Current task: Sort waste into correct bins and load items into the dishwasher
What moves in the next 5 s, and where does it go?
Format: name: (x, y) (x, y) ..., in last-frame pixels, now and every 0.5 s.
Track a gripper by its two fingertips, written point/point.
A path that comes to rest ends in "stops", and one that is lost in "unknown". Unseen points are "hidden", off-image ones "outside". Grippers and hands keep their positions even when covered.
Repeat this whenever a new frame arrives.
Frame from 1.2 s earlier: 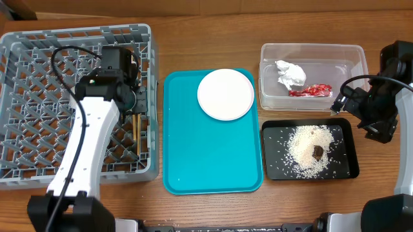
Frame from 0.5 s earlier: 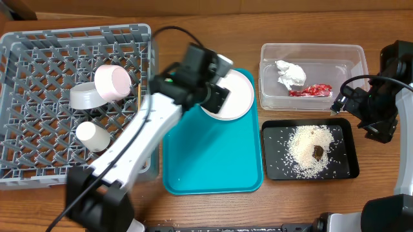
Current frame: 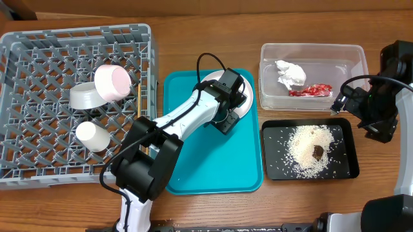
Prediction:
pale pink plate: (226, 95) (197, 84) (169, 78) (145, 78) stops
robot's left gripper: (216, 117)/(229, 127) (221, 111)/(221, 111) (175, 63)/(175, 63) (148, 69)/(153, 66) (115, 82)/(146, 73) (103, 121)/(140, 113) (95, 171)/(136, 167) stops
robot's right gripper: (332, 114)/(366, 134) (332, 114)/(366, 134) (332, 114)/(366, 134) (332, 114)/(366, 134) (306, 84)/(339, 96) (289, 99)/(323, 103) (319, 136)/(357, 144) (320, 137)/(358, 145) (314, 124)/(346, 125) (305, 129)/(335, 131) (305, 129)/(335, 131)

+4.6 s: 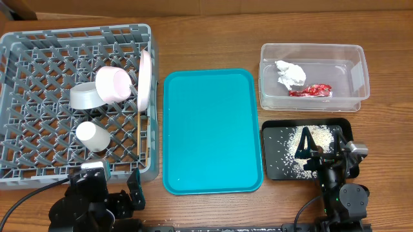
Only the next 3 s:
robot's left gripper: (97, 175)/(137, 171) (99, 172)/(138, 167) (112, 145)/(147, 142) (118, 136)/(152, 136) stops

